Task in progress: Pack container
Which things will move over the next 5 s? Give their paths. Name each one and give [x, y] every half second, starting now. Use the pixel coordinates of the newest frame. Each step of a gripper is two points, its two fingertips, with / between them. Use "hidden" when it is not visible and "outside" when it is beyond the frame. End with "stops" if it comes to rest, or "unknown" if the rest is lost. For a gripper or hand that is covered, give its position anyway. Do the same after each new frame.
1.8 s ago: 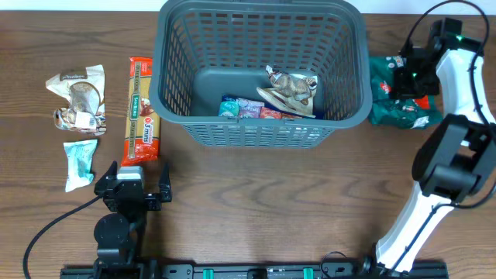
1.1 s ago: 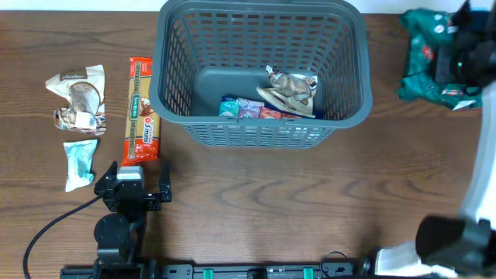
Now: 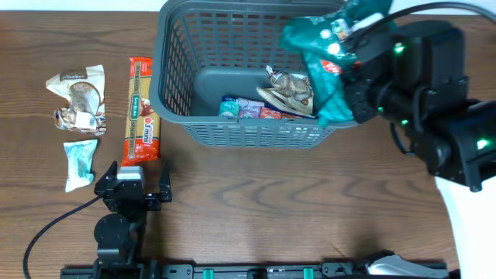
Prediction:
green coffee bag: [346, 59] [318, 60] [299, 61] [296, 64] [309, 69] [315, 79] [307, 90] stops
grey plastic basket: [261, 73] [261, 73] [261, 73] [263, 73] [268, 74] [278, 75] stops
robot's right gripper: [352, 70]/[353, 70] [324, 70]/[324, 70] [311, 59]/[311, 59] [293, 72]/[293, 72] [314, 73]/[314, 73] [304, 78]/[344, 69] [308, 51]/[352, 39] [411, 41]/[469, 53] [458, 48]/outside stops

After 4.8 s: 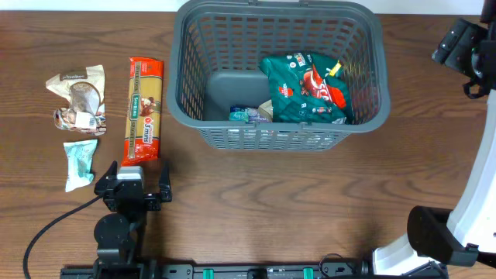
robot's left gripper: [119, 162]/[162, 162] [111, 164]/[155, 161] [85, 130]/[135, 124] [87, 108]/[134, 102] [104, 108]/[143, 101] [113, 109]/[149, 104] [116, 104]/[151, 103] [113, 102]/[149, 100] [123, 93]/[157, 94] [130, 102]/[163, 103] [128, 100]/[161, 101]

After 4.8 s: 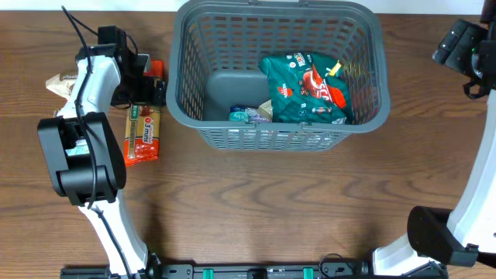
orange spaghetti packet: [143, 111] [143, 111] [143, 111] [143, 109] [142, 110] [135, 108] [103, 81] [77, 48] [112, 19] [182, 15] [220, 31]
robot's left gripper: [129, 100]/[162, 101] [130, 107]/[162, 106] [128, 104]/[160, 99] [135, 106]/[154, 104] [142, 103]/[144, 103] [132, 104]/[134, 104] [98, 72]/[100, 71] [57, 26]/[61, 26] outside outside [232, 19]/[234, 21]

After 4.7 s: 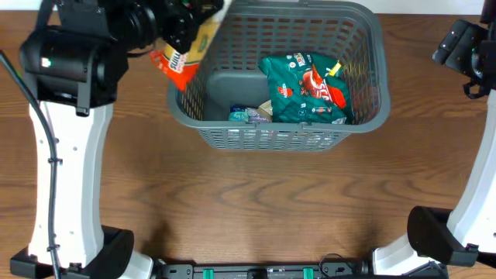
orange spaghetti packet: [208, 19] [228, 38] [249, 57] [261, 77] [262, 92] [260, 106] [260, 116] stops
robot's left gripper: outside [240, 30]/[242, 33] [258, 49]/[259, 51] [265, 78]/[266, 80] [265, 89]/[267, 91] [257, 71]/[273, 103] [243, 32]/[268, 63] [70, 18]/[125, 17] outside/[25, 65] [9, 94]/[49, 77] [50, 105]/[87, 98]

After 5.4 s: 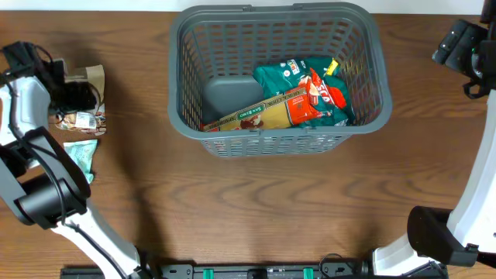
beige and brown pouch: [80, 100] [80, 100] [80, 99] [82, 98] [63, 74] [66, 38] [122, 12] [191, 26] [222, 46] [231, 59] [240, 73]
robot's left gripper: [56, 111]/[90, 104] [61, 114]/[95, 106] [68, 110]/[87, 105] [81, 108]/[84, 107] [72, 100]/[74, 99] [45, 41]/[48, 41] outside [190, 23]/[194, 25] [224, 43]/[227, 46] [234, 67]/[236, 68] [234, 77]/[237, 79]

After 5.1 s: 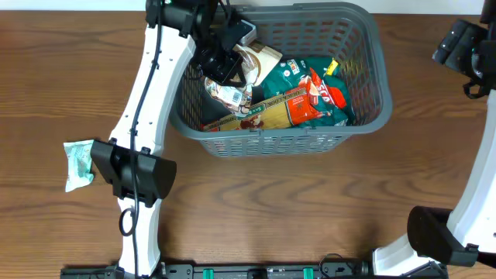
beige and brown pouch: [242, 76] [233, 81] [227, 84] stops
robot's left gripper: [234, 78]/[237, 79] [226, 72]/[255, 89] [222, 39]/[255, 59] [88, 45]/[144, 45] [48, 85]/[105, 70] [52, 180]/[104, 161] [65, 197]/[105, 173] [58, 183]/[96, 165] [51, 169]/[90, 156] [53, 173]/[91, 161] [61, 173]/[96, 161]

